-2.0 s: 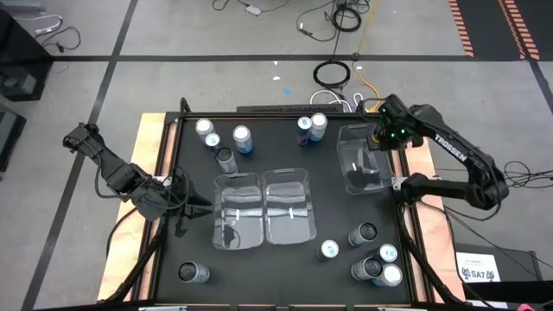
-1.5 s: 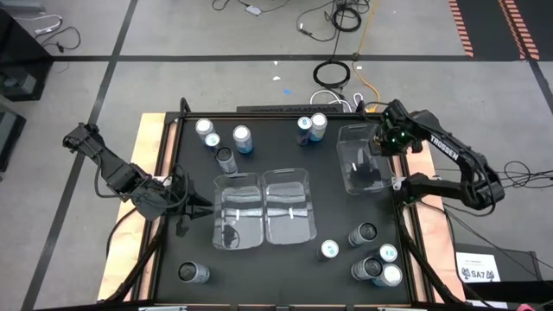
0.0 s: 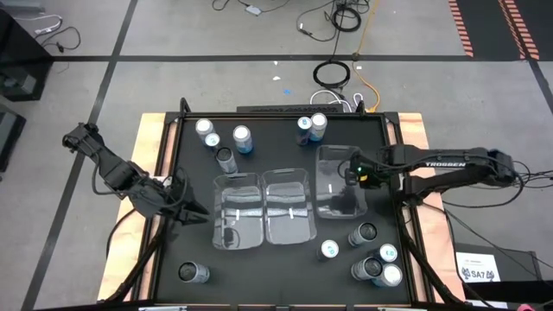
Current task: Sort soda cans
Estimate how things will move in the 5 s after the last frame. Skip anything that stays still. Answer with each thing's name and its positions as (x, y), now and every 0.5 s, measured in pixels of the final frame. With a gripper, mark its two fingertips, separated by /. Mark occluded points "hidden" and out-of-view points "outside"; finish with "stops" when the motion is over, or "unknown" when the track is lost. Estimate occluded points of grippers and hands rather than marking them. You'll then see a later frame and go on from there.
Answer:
robot's left gripper: (209, 215)/(207, 222) (205, 210)/(203, 217) (204, 206)/(203, 214) (204, 206)/(203, 214) (207, 200)/(207, 208) (219, 179)/(222, 186) (233, 162)/(241, 169) (234, 121)/(243, 127) (228, 108)/(238, 116) (221, 104)/(238, 116) (222, 120)/(239, 123)
robot's right gripper: (361, 188)/(361, 188) (361, 194)/(361, 194) (361, 194)/(361, 194) (359, 194)/(362, 194) (357, 180)/(362, 180) (351, 169)/(356, 168) stops

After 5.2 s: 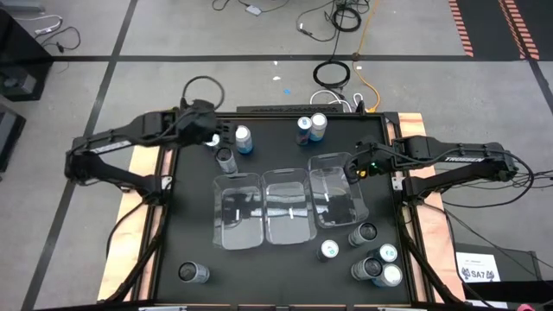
silver can with black top: (226, 161) (226, 161) (226, 161) (226, 161) (226, 161) (225, 159) (224, 156) (222, 153) (222, 166) (222, 182) (223, 193)
robot's left gripper: (219, 124)/(238, 128) (216, 141)/(235, 147) (215, 147)/(234, 154) (216, 152)/(235, 159) (216, 155)/(235, 162) (219, 157)/(233, 162) (212, 153)/(226, 158) (199, 147)/(213, 151) (215, 165)/(226, 171) (205, 180)/(218, 187) (210, 184)/(225, 191)

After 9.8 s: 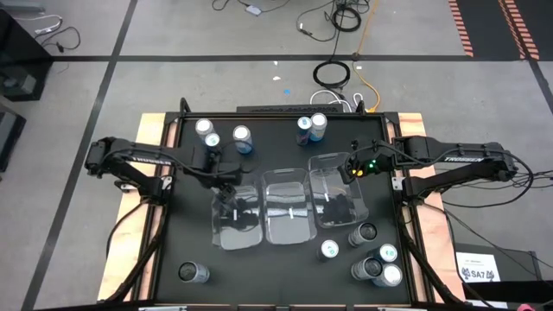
robot's left gripper: (207, 177)/(223, 192) (212, 175)/(231, 188) (220, 182)/(234, 201) (208, 178)/(216, 204) (218, 179)/(216, 205) (231, 182)/(225, 206) (226, 182)/(219, 206) (224, 178)/(218, 202) (219, 175)/(212, 199) stops
robot's right gripper: (337, 169)/(341, 167) (337, 169)/(341, 167) (337, 169)/(341, 167) (332, 166)/(336, 165) (302, 147)/(304, 146) (320, 150)/(321, 150) (336, 191)/(336, 191) (287, 176)/(287, 176) (262, 164)/(262, 164) (250, 167)/(251, 166) (254, 171)/(254, 171)

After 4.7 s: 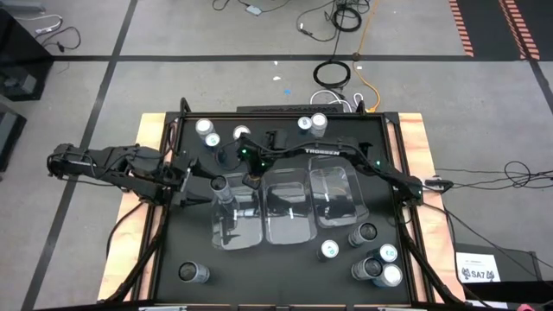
clear plastic bin: (289, 206) (289, 206) (289, 206) (289, 206) (289, 212) (289, 218) stops
robot's right gripper: (251, 170)/(251, 170) (254, 176)/(254, 176) (257, 165)/(257, 165) (287, 155)/(287, 155) (295, 171)/(295, 171) (297, 178)/(297, 178) (300, 164)/(300, 164) (339, 180)/(339, 180) (373, 184)/(373, 184) stops

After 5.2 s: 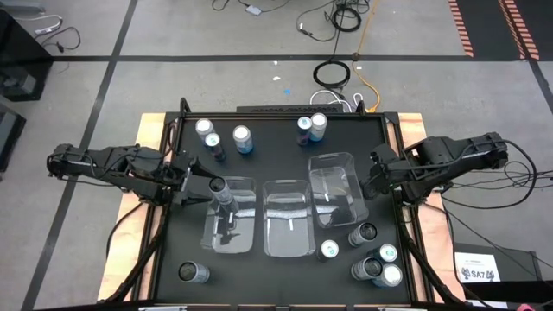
silver can with black top: (363, 234) (363, 234) (363, 234) (363, 234) (363, 234) (363, 235) (352, 210) (294, 188) (250, 187) (238, 190) (233, 192)
robot's right gripper: (368, 184)/(375, 180) (362, 190)/(382, 180) (361, 210)/(381, 200) (359, 231)/(379, 221) (357, 239)/(376, 231) (361, 240)/(373, 234) (362, 217)/(374, 212) (282, 193)/(290, 182) (252, 196)/(260, 185) (245, 197)/(254, 187) (239, 196)/(250, 184)

